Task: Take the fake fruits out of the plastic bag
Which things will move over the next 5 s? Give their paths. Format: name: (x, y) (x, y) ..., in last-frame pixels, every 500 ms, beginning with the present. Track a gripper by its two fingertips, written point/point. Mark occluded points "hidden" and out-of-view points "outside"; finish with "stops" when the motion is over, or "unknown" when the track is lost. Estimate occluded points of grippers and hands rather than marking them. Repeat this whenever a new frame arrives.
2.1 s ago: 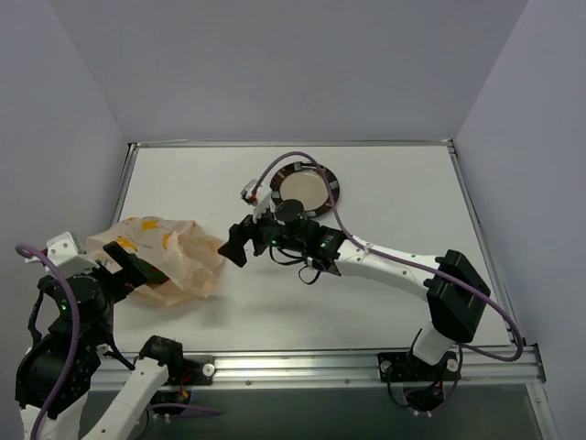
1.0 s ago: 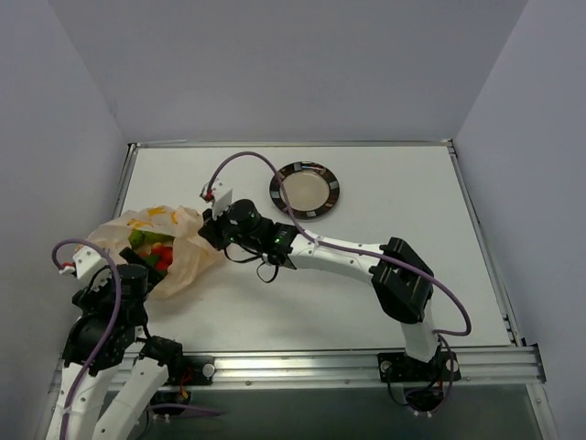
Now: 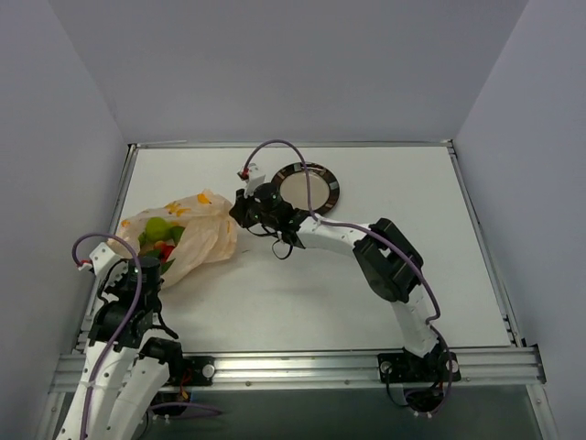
translucent peach plastic bag: (176, 238) (174, 241) (176, 243) (179, 246) (185, 249) (186, 247) (188, 246) (188, 247) (188, 247) (191, 247) (195, 247)
green and orange mango: (175, 236) (180, 237) (182, 238) (183, 240) (186, 240) (184, 236) (186, 236) (188, 238) (185, 234) (201, 223) (228, 201)
red lychee bunch with leaves: (159, 253) (163, 255) (165, 256) (167, 256) (170, 257) stops
light green pear: (157, 228) (158, 230) (159, 232) (159, 234) (162, 235) (165, 230) (172, 232) (171, 232) stops
robot's left gripper: (145, 276)/(145, 276) (154, 273)/(154, 273) (156, 273)/(156, 273) (158, 273)/(158, 273) (164, 284)/(173, 274) (170, 294)/(179, 284) (166, 285)/(170, 281) (161, 286)/(168, 277) (144, 269)/(168, 249) (115, 273)/(148, 253) (139, 261)/(158, 253)
robot's right gripper: (230, 212)/(230, 212) (227, 209)/(239, 203) (170, 241)/(170, 241) (202, 255)/(204, 252) (200, 266)/(218, 248) (181, 244)/(201, 230) (180, 248)/(198, 233) (189, 252)/(200, 243) (179, 240)/(190, 231) (196, 250)/(209, 242) (230, 205)/(242, 199)

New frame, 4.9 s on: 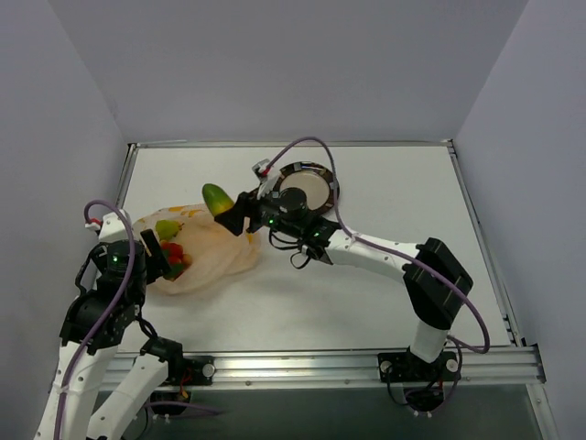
green and orange mango: (220, 203) (283, 192) (297, 190) stops
red lychee bunch with leaves: (172, 258) (172, 258) (172, 258) (172, 258) (172, 257) (172, 257) (177, 255) (184, 252) (190, 245) (214, 218) (280, 167)
robot's left gripper: (136, 262)/(160, 253) (150, 255)/(150, 255) stops
robot's right gripper: (217, 217)/(229, 209) (279, 184)/(294, 182) (291, 194)/(316, 191) (205, 220)/(213, 213) (174, 269)/(190, 250) (166, 277)/(182, 256) (180, 268)/(184, 262) (187, 253)/(192, 246) (193, 241)/(198, 234) (211, 211)/(218, 205) (274, 156)/(282, 153)

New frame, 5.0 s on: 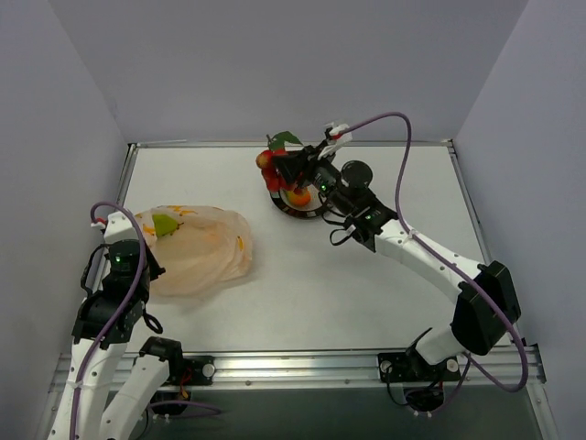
red lychee bunch with leaves: (280, 167) (326, 160) (320, 171) (316, 179) stops
light green pear: (164, 225) (164, 225) (164, 225) (164, 225) (164, 225) (169, 224) (182, 233) (187, 239) (183, 237) (184, 238) (192, 241)
robot's left gripper: (149, 254)/(149, 254) (150, 254)/(150, 254) (150, 254)/(150, 254) (151, 254)/(151, 254) (149, 254)/(149, 254) (160, 244)/(160, 244) (163, 244)/(163, 244) (154, 262)/(154, 262) (153, 251)/(153, 251) stops
robot's right gripper: (275, 156)/(282, 153) (319, 149)/(326, 149) (320, 161)/(327, 160) (317, 170)/(330, 170) (288, 175)/(294, 173) (207, 242)/(208, 241) (204, 238)/(206, 236) (181, 263)/(197, 245) (169, 247)/(193, 228) (173, 241)/(188, 231) (178, 248)/(196, 234)

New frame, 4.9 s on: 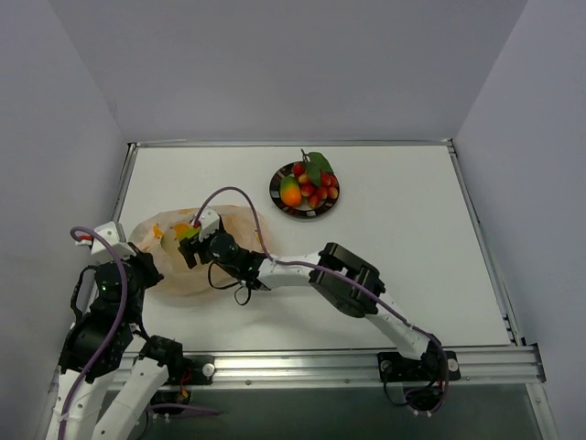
light green pear: (190, 239) (201, 251) (264, 209) (298, 204) stops
round green lime: hidden (168, 233) (167, 235) (166, 236) (166, 236) (166, 236) (166, 236) (166, 236) hidden (186, 247) (191, 245)
robot's left gripper: (151, 253)/(151, 253) (148, 253)/(148, 253) (148, 250)/(148, 250) (147, 251)/(147, 251) (147, 251)/(147, 251) (147, 251)/(147, 251) (148, 250)/(148, 250) (149, 250)/(149, 250) (153, 244)/(153, 244) (157, 255)/(157, 255) (153, 268)/(155, 267)
robot's right gripper: (180, 248)/(197, 235) (191, 261)/(207, 246) (257, 192)/(277, 185) (284, 209)/(304, 205) (289, 212)/(308, 210) (285, 208)/(304, 207) (283, 208)/(308, 207) (285, 207)/(313, 205) (265, 206)/(269, 205) (199, 240)/(204, 237) (189, 259)/(210, 242)

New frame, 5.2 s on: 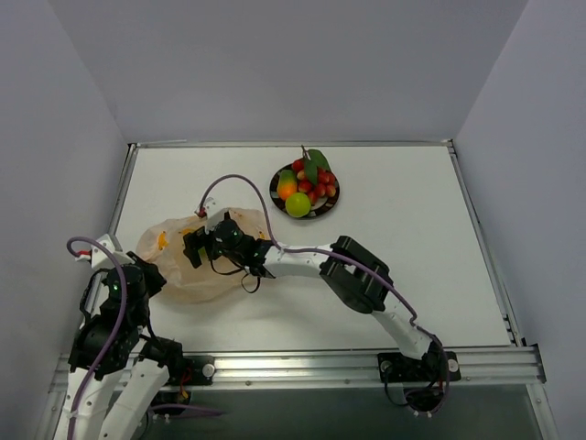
round green lime: (194, 245) (186, 243) (188, 239) (186, 237) (185, 236) (185, 233) stops
robot's left gripper: (153, 266)/(155, 264) (155, 263)/(157, 261) (159, 257)/(160, 256) (158, 258)/(159, 257) (160, 262)/(161, 262) (161, 261)/(161, 261) (164, 257)/(164, 257) (152, 280)/(175, 257) (126, 280)/(148, 254) (124, 240)/(148, 214) (113, 235)/(125, 205)
robot's right gripper: (183, 253)/(207, 236) (191, 253)/(201, 245) (203, 245)/(205, 243) (179, 253)/(202, 234) (175, 253)/(194, 236) (192, 248)/(194, 247) (196, 240)/(197, 239) (189, 254)/(203, 241) (198, 242)/(212, 231) (200, 243)/(215, 233) (203, 244)/(217, 234)

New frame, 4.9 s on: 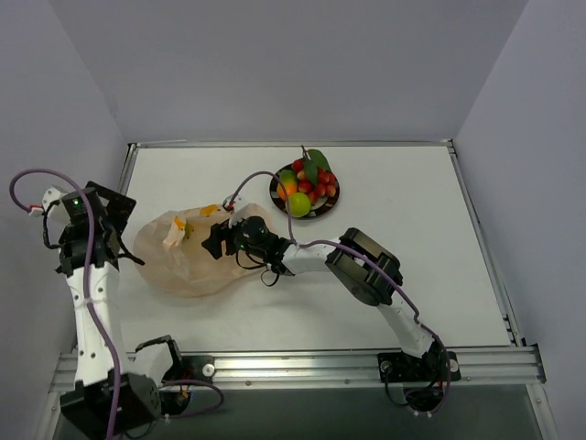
translucent peach plastic bag: (199, 249) (201, 249) (201, 249) (201, 249) (201, 249) (202, 249) (206, 247) (211, 246) stops
round green lime: (182, 230) (180, 229) (179, 229) (180, 228) (180, 228) (182, 228) (183, 227) hidden (205, 247) hidden hidden
robot's left gripper: (110, 232)/(125, 201) (145, 257)/(156, 229) (151, 243)/(151, 243) (141, 219)/(144, 214) (126, 239)/(138, 212) (142, 244)/(155, 221) (153, 229)/(153, 229) (160, 221)/(160, 221) (159, 214)/(159, 214) (162, 215)/(162, 215) (155, 214)/(155, 214)
robot's right gripper: (202, 244)/(216, 234) (203, 244)/(217, 234) (202, 244)/(216, 235) (204, 244)/(218, 234) (204, 243)/(218, 233) (204, 243)/(218, 233) (204, 243)/(218, 233) (205, 241)/(223, 229) (208, 236)/(232, 223) (200, 248)/(222, 232) (208, 248)/(223, 236)

